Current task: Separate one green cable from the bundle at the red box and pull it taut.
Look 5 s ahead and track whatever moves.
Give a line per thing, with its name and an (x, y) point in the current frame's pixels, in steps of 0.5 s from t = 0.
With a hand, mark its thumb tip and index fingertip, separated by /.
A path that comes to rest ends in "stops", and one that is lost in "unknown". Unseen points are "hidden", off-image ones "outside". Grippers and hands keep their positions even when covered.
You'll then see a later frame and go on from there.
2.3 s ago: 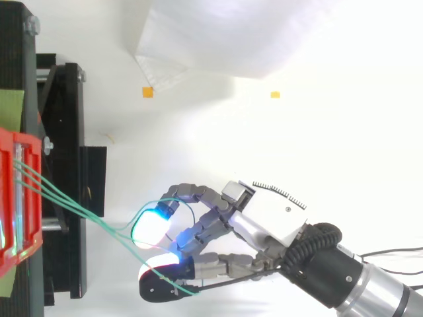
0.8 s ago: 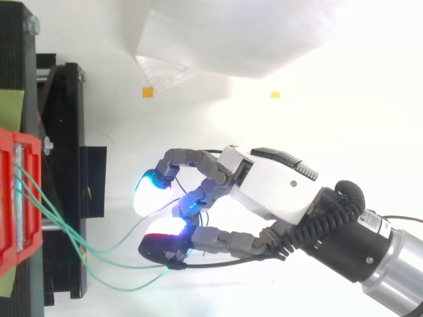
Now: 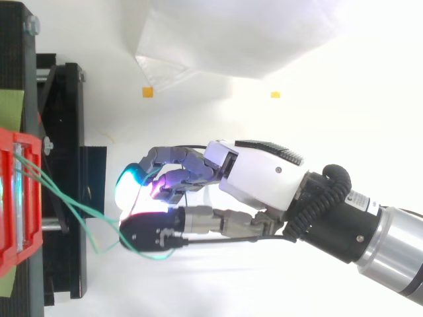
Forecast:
long green cable: (122, 224) (124, 227) (122, 234) (120, 246) (117, 255) (112, 250) (107, 244) (110, 237) (118, 214) (126, 191) (130, 179)
kinked green cable: (115, 244) (114, 246) (114, 260) (106, 266) (97, 271) (93, 279) (88, 282) (87, 277) (91, 249) (95, 221) (98, 206)
curved green cable: (129, 246) (119, 258) (118, 274) (116, 294) (113, 309) (105, 313) (93, 314) (87, 295) (102, 250) (117, 204) (126, 180)
five-fingered robot hand: (123, 224)/(123, 206) (124, 244)/(131, 209) (127, 262)/(131, 218) (123, 269)/(134, 235) (122, 268)/(136, 249) (128, 237)/(136, 244) (135, 217)/(132, 239) (142, 228)/(137, 236) (157, 218)/(157, 218) (173, 209)/(176, 201) (178, 210)/(185, 195)

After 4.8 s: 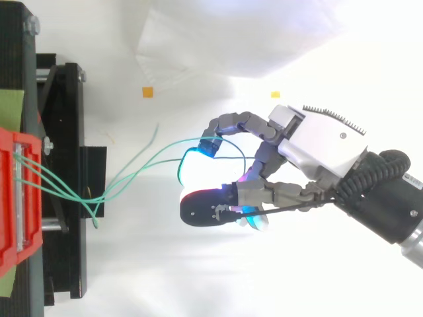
long green cable: (131, 178) (130, 180) (129, 183) (128, 187) (127, 192) (126, 196) (131, 199) (135, 201) (136, 201) (142, 198) (133, 205)
kinked green cable: (98, 205) (97, 209) (97, 213) (96, 219) (94, 230) (92, 241) (91, 245) (89, 247) (89, 248) (92, 256) (84, 250)
curved green cable: (126, 177) (127, 184) (128, 190) (129, 198) (131, 212) (133, 226) (140, 235) (147, 243) (146, 250) (140, 246) (135, 257)
five-fingered robot hand: (182, 203)/(188, 190) (173, 222)/(180, 203) (164, 240)/(172, 216) (155, 260)/(161, 228) (144, 282)/(141, 240) (133, 304)/(121, 253) (134, 313)/(117, 263) (137, 316)/(118, 273) (142, 316)/(125, 288) (156, 316)/(135, 312) (161, 316)/(141, 314)

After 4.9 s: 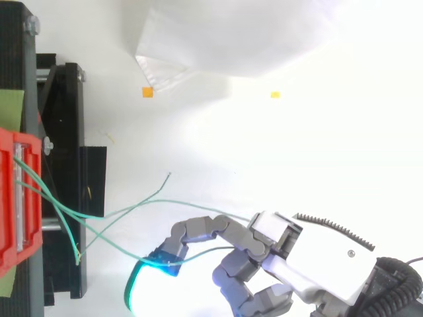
long green cable: (132, 207) (134, 194) (132, 197) (129, 202) (127, 208) (125, 214) (126, 210) (121, 218) (122, 217) (127, 207) (122, 215)
kinked green cable: (84, 252) (86, 246) (83, 247) (80, 249) (76, 252) (72, 256) stops
curved green cable: (135, 257) (135, 255) (131, 258) (127, 264) (123, 275) (118, 286) (119, 278) (119, 284) (117, 291) (119, 279) (119, 277)
five-fingered robot hand: (160, 316)/(140, 314) (163, 316)/(143, 314) (156, 316)/(135, 316) (149, 316)/(127, 316) (142, 316)/(121, 316) (134, 316)/(114, 316) (129, 316)/(105, 316) (129, 316)/(113, 316) (126, 316)/(107, 316) (124, 316)/(85, 316) (124, 316)/(78, 316)

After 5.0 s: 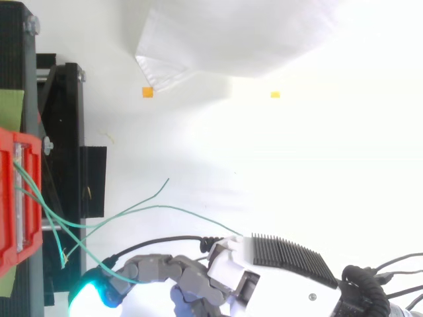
long green cable: (122, 215) (126, 211) (132, 211) (132, 188) (132, 190) (134, 186) (134, 178) (134, 182) (134, 188) stops
kinked green cable: (69, 254) (69, 254) (69, 262) (88, 240) (86, 238) (89, 239) (94, 235) (92, 235) (89, 239) (89, 243) (91, 244)
curved green cable: (119, 277) (118, 279) (123, 273) (137, 250) (137, 252) (139, 241) (142, 231) (140, 239) (138, 245) (139, 242) (139, 238)
five-fingered robot hand: (124, 316)/(78, 316) (124, 316)/(78, 316) (117, 316)/(65, 316) (139, 316)/(114, 316) (139, 316)/(108, 316) (144, 316)/(104, 314) (149, 316)/(131, 316) (147, 316)/(115, 309) (146, 316)/(117, 312) (145, 316)/(119, 316) (145, 316)/(115, 316)

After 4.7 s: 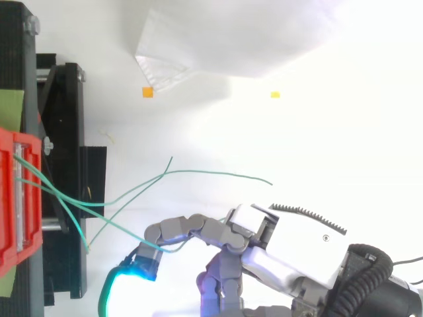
kinked green cable: (91, 244) (91, 244) (91, 244) (91, 244) (92, 242) (93, 236) (93, 235) (92, 240) (91, 243) stops
five-fingered robot hand: (145, 316)/(116, 316) (146, 316)/(115, 316) (146, 316)/(113, 316) (146, 316)/(108, 316) (151, 316)/(128, 316) (152, 316)/(116, 313) (153, 316)/(118, 316) (153, 316)/(126, 316) (153, 316)/(127, 316) (153, 316)/(117, 316) (153, 316)/(114, 316)

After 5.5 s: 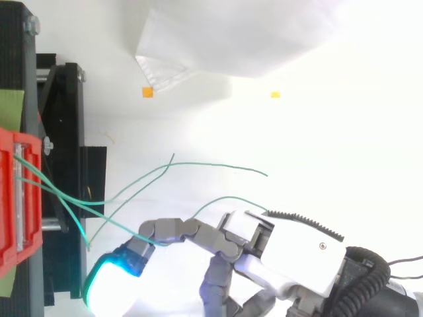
kinked green cable: (91, 241) (90, 237) (90, 236) (90, 237) (89, 239) (89, 240) (86, 224) (87, 227) (88, 235) (89, 242) (89, 242)
five-fingered robot hand: (152, 316)/(98, 311) (152, 316)/(101, 312) (152, 316)/(108, 316) (151, 316)/(99, 310) (149, 316)/(86, 304) (146, 316)/(89, 308) (144, 316)/(79, 298) (143, 316)/(91, 302) (141, 316)/(109, 309) (139, 316)/(128, 316) (139, 316)/(145, 316)

